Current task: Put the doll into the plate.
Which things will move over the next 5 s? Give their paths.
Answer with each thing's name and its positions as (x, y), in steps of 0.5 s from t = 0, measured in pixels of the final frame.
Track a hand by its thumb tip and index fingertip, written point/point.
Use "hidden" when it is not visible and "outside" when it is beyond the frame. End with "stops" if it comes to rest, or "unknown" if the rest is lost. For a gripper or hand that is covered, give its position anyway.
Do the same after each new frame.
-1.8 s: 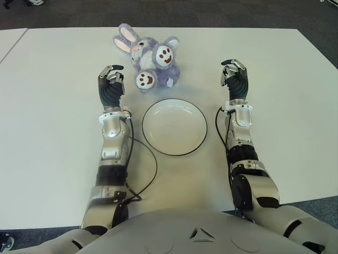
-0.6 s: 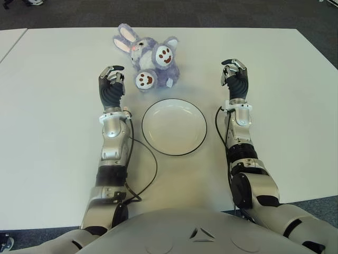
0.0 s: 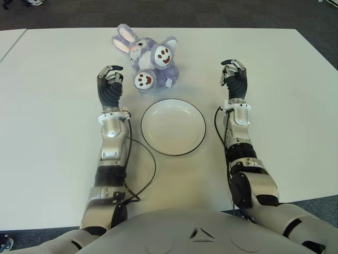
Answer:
purple plush rabbit doll: (150, 60) (148, 59) (149, 59) (155, 58) (161, 57) stops
white plate with dark rim: (173, 127) (171, 126) (172, 127) (177, 127) (183, 126) stops
left robot hand: (121, 76)/(123, 68) (121, 76)/(123, 68) (115, 75)/(117, 68) (112, 67)/(115, 60) (109, 59)/(113, 52) (126, 54)/(123, 32) (136, 53)/(132, 24) (147, 56)/(150, 30) (156, 59)/(163, 33) (157, 61)/(166, 36) (157, 64)/(168, 39)
right robot hand: (222, 84)/(221, 63) (218, 84)/(217, 63) (219, 86)/(218, 66) (217, 87)/(214, 67) (214, 88)/(211, 69) (212, 89)/(208, 70) (211, 90)/(207, 70) (211, 90)/(207, 70) stops

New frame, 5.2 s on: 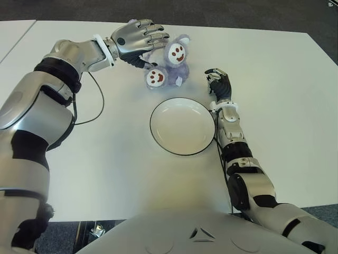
purple plush rabbit doll: (161, 57) (161, 57) (162, 57) (161, 57) (159, 56) (155, 57) (150, 59) (143, 63) (145, 66) (147, 70) (148, 70)
left robot hand: (157, 65)/(168, 41) (162, 65)/(168, 44) (169, 68)/(175, 43) (168, 67)/(175, 48) (166, 65)/(172, 49) (166, 65)/(171, 49) (167, 67)/(171, 49) (169, 67)/(171, 49) (175, 63)/(169, 48) (180, 58)/(166, 47) (182, 58)/(167, 47)

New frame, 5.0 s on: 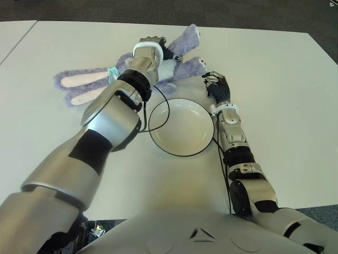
purple plush rabbit doll: (148, 70) (149, 71) (160, 71) (165, 71) (165, 70) stops
left robot hand: (182, 58)/(167, 47) (182, 62)/(168, 44) (189, 58)/(181, 39) (188, 59)/(190, 41) (185, 50)/(197, 34) (183, 41)/(194, 24) (165, 41)/(176, 23) (148, 53)/(155, 32) (144, 59)/(149, 38) (144, 63)/(148, 44) (148, 65)/(152, 48)

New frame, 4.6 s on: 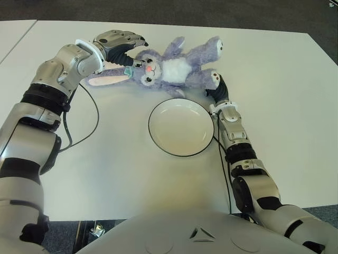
purple plush rabbit doll: (166, 70) (168, 69) (170, 68) (174, 69) (178, 72) (182, 75) (184, 76) stops
left robot hand: (144, 64)/(147, 45) (149, 65)/(153, 48) (155, 66)/(159, 52) (159, 68)/(164, 56) (164, 72)/(169, 60) (168, 76)/(173, 64) (170, 79)/(175, 68) (170, 80)/(175, 69) (171, 79)/(173, 67) (171, 76)/(170, 66) (167, 69)/(172, 65)
right robot hand: (206, 95)/(202, 77) (208, 94)/(203, 76) (209, 94)/(203, 76) (210, 95)/(205, 76) (213, 95)/(207, 77) (215, 96)/(208, 77) stops

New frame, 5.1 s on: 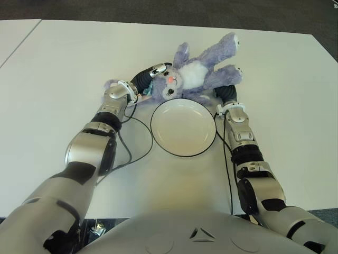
purple plush rabbit doll: (185, 78) (186, 79) (188, 81) (191, 84) (191, 83) (191, 82) (190, 81) (188, 79) (183, 76) (169, 59) (167, 45)
white plate with dark rim: (183, 128) (185, 131) (187, 134) (190, 139) (190, 139) (190, 139) (189, 139) stops
left robot hand: (166, 67)/(172, 65) (167, 70)/(174, 67) (171, 79)/(174, 71) (178, 94)/(173, 78) (176, 95)/(174, 78) (177, 93)/(174, 77) (178, 90)/(174, 77) (177, 87)/(171, 76) (172, 82)/(165, 71) (161, 70)/(152, 60) (158, 58)/(145, 47)

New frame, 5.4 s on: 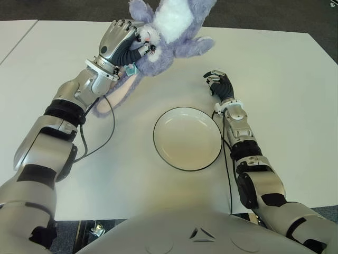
purple plush rabbit doll: (165, 33) (172, 39) (180, 44) (187, 50) (194, 82) (199, 109) (197, 114) (196, 115) (195, 116) (194, 121) (193, 123)
white plate with dark rim: (187, 139) (187, 139) (187, 139) (187, 139) (187, 139) (187, 139) (187, 139) (187, 140) (187, 144) (184, 151) (183, 151)
left robot hand: (155, 48)/(139, 38) (158, 55)/(143, 43) (162, 62)/(147, 49) (165, 68)/(151, 55) (171, 91)/(163, 78) (176, 111)/(172, 99) (175, 116)/(172, 104) (175, 118)/(172, 105) (175, 118)/(172, 105) (174, 123)/(172, 109) (173, 123)/(172, 110)

